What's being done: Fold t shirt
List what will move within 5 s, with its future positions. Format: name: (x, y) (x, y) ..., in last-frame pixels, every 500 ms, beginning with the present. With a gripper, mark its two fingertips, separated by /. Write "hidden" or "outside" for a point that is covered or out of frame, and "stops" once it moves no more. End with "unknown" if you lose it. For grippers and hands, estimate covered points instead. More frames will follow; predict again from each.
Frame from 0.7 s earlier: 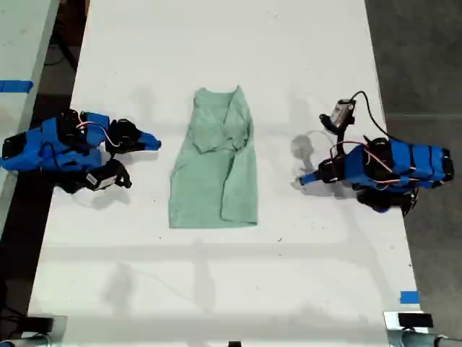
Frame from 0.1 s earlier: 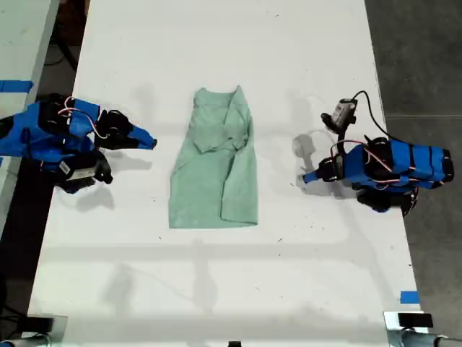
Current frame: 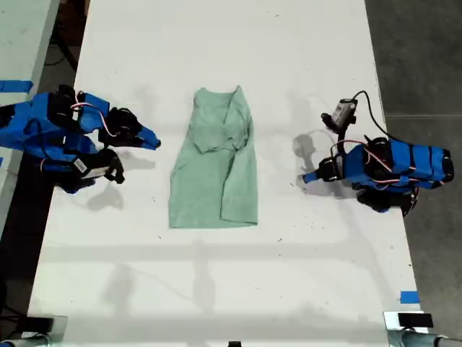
robot's left gripper: (162, 145)/(162, 145) (176, 186)/(188, 186) (179, 190)/(180, 190) (186, 166)/(186, 166) (221, 173)/(231, 173) (228, 182)/(237, 183) (220, 172)/(227, 172) (170, 157)/(170, 157) (149, 163)/(149, 163) (160, 159)/(160, 159) (160, 159)/(160, 159)

